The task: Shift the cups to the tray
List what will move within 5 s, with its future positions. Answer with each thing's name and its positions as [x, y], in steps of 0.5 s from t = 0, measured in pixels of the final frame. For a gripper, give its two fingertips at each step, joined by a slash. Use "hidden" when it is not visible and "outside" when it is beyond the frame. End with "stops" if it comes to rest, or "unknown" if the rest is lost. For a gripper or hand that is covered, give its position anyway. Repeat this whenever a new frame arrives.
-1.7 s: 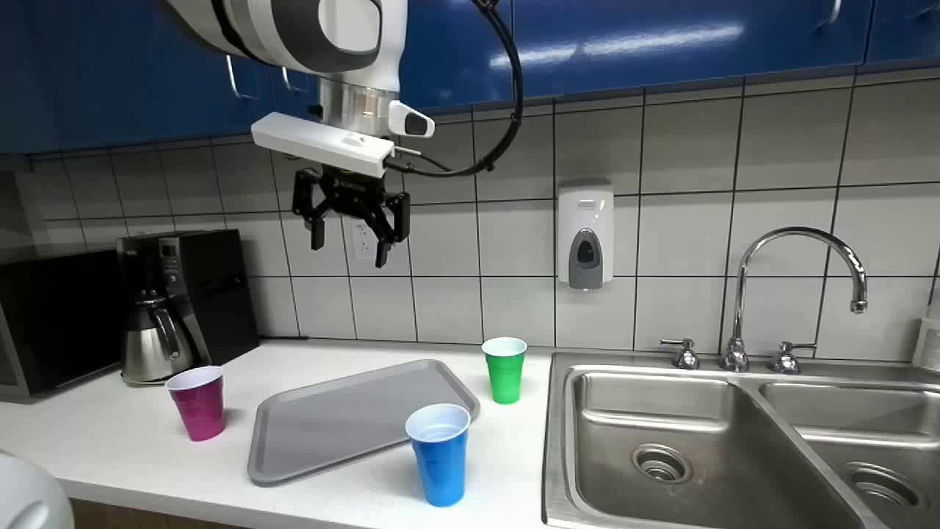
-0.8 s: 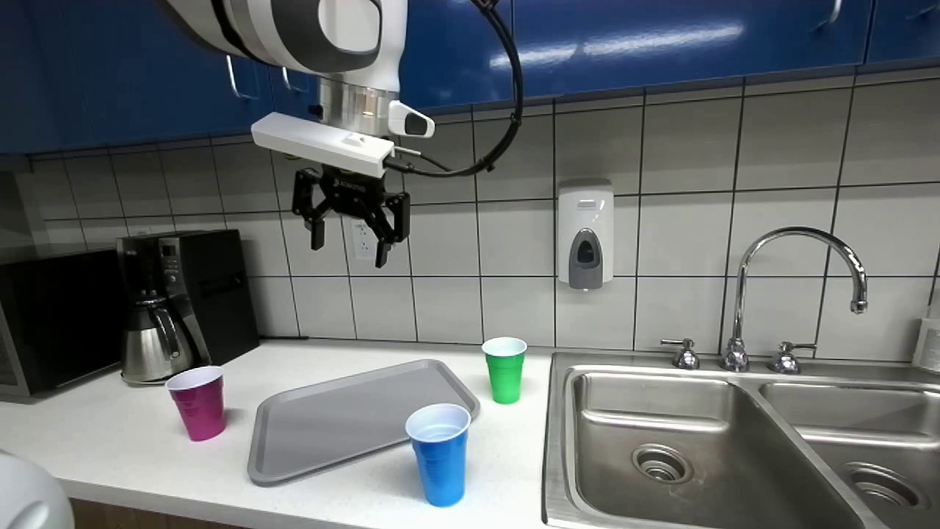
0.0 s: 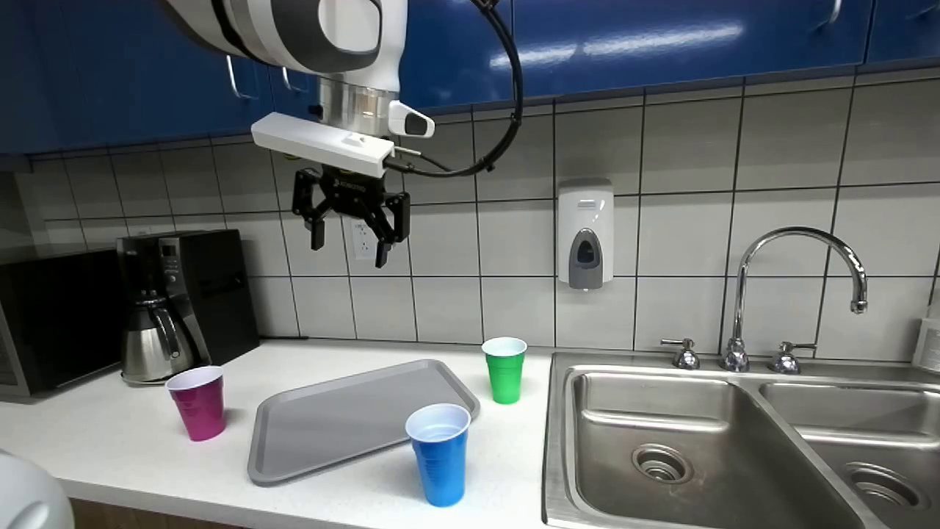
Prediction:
gripper: [381, 264]/[322, 250] [370, 269]/[310, 256] [333, 276]/[273, 267] [293, 283]/[235, 277] [266, 301]/[209, 298] [261, 320]/[206, 318] [261, 325]/[207, 325] [260, 324]/[208, 326] [258, 327]/[208, 330] [252, 337]/[203, 341] [239, 353]/[189, 358]

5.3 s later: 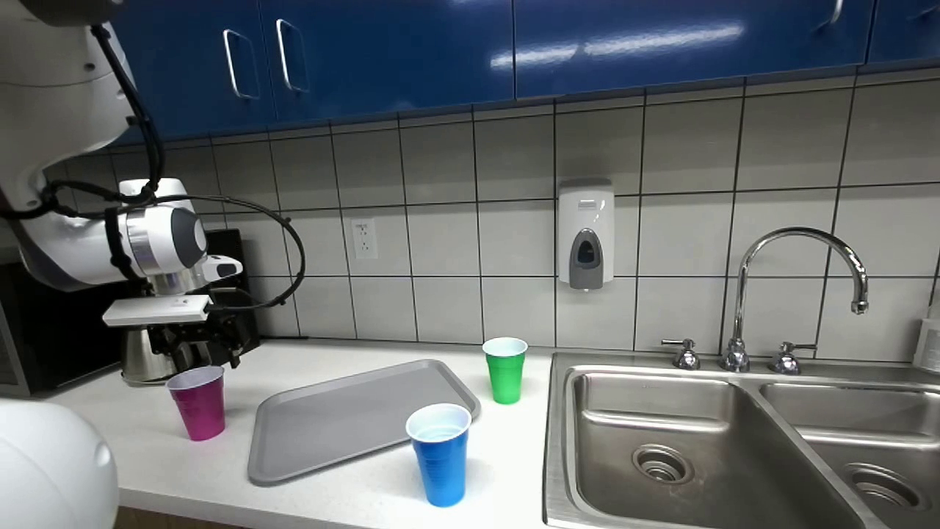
magenta plastic cup: [198, 403] [198, 403] [198, 403] [201, 402] [202, 401] [196, 396] [215, 366] [249, 344] [270, 357] [275, 376] [279, 385]
gripper: [236, 364]/[185, 369] [243, 371]/[194, 377] [246, 378]/[200, 384] [237, 385]/[218, 387] [228, 382]/[225, 383] [222, 378]/[219, 378] [228, 344]/[225, 344] [273, 331]/[271, 330] [292, 344]/[290, 344] [296, 362]/[294, 361] [302, 371]/[300, 371]

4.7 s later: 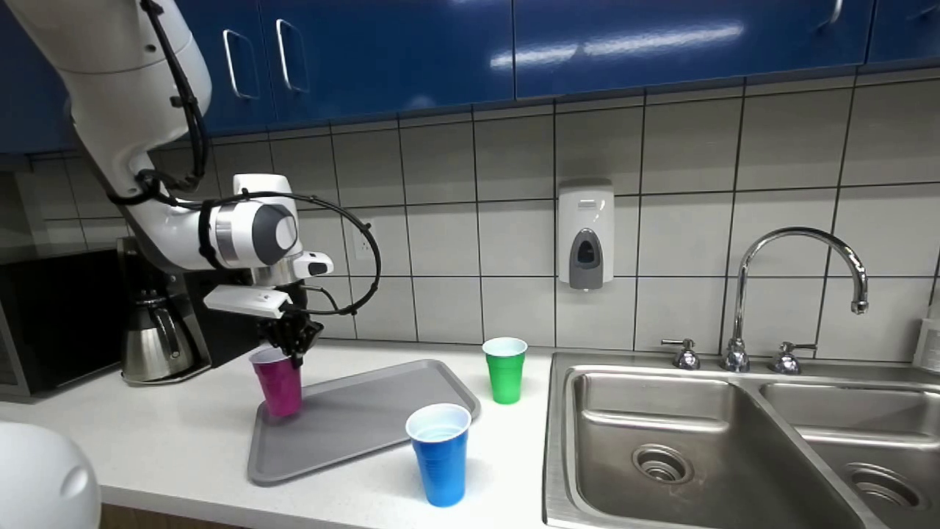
magenta plastic cup: [278, 381] [280, 387] [282, 396] stops
gripper: [298, 366]/[297, 365] [302, 373]/[300, 372] [301, 380]/[299, 380] [303, 379]/[281, 375] [306, 355]/[266, 346] [309, 332]/[267, 323] [331, 320]/[286, 312] [368, 313]/[322, 306] [400, 313]/[352, 308] [414, 326]/[365, 321] [426, 346]/[376, 338]

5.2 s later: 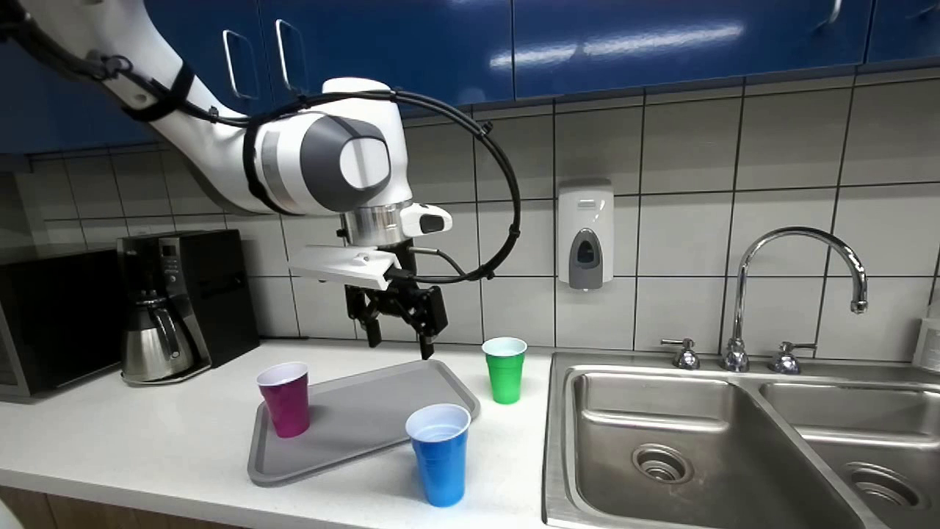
blue plastic cup: [439, 453] [439, 453] [439, 453] [439, 453] [439, 453] [439, 453] [440, 451] [443, 447] [446, 442] [446, 427] [430, 411]
gripper: [428, 355]/[377, 346] [428, 364]/[377, 354] [428, 367]/[377, 357] [428, 389]/[378, 379] [434, 410]/[384, 400] [439, 424]/[390, 413] [435, 430]/[404, 423] [425, 429]/[421, 428] [428, 425]/[425, 424] [428, 409]/[426, 408] [411, 397]/[408, 397]

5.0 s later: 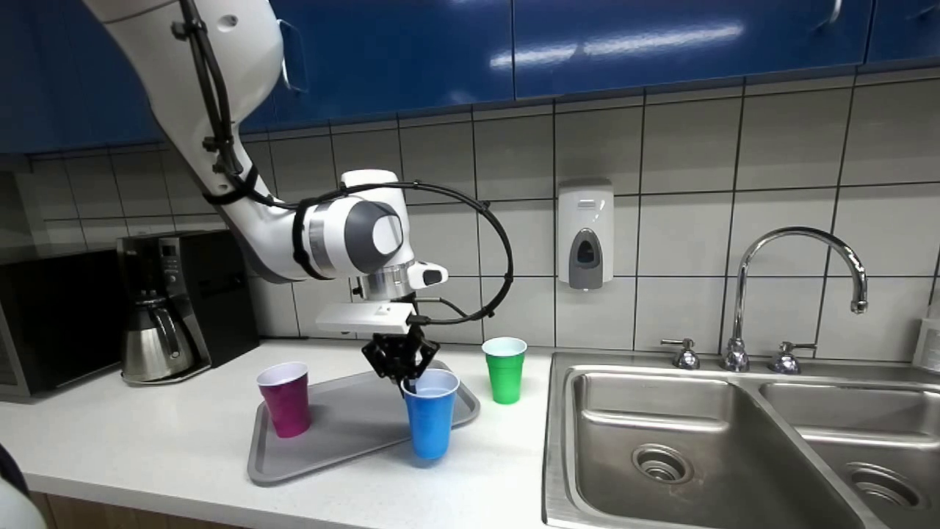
blue plastic cup: [430, 411] [412, 399] [406, 393] stops
gripper: [411, 397]/[408, 397] [394, 385]/[391, 385] [386, 380]/[384, 380] [388, 382]/[385, 382] [389, 380]/[386, 380] [392, 381]/[382, 382] [408, 373]/[374, 376] [415, 355]/[374, 358] [427, 341]/[386, 344] stops

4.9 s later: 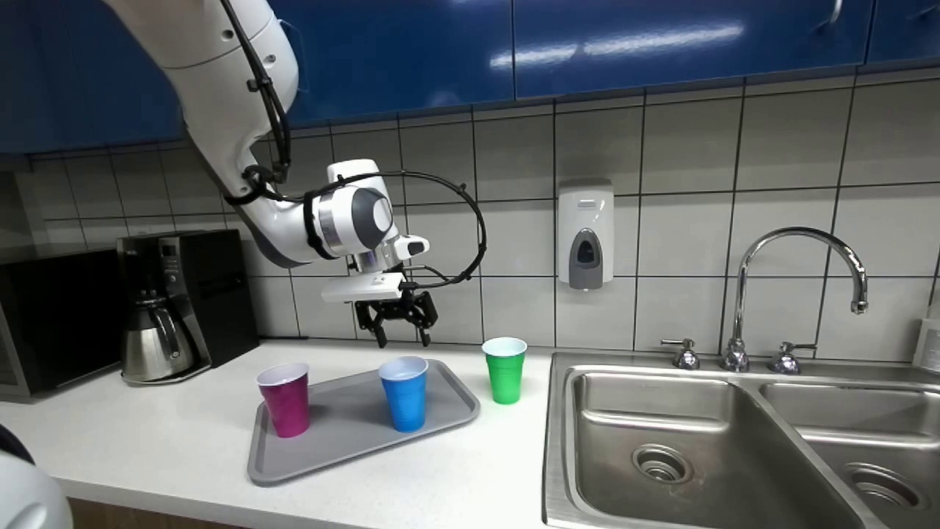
gripper: [426, 344]/[385, 347] [427, 345]/[386, 347] [439, 334]/[399, 334] [457, 332]/[418, 331] [474, 328]/[438, 327] [489, 330]/[456, 327] [494, 331]/[462, 327] [503, 331]/[471, 326] [503, 336]/[471, 332] [504, 353]/[472, 348] [497, 360]/[480, 357]

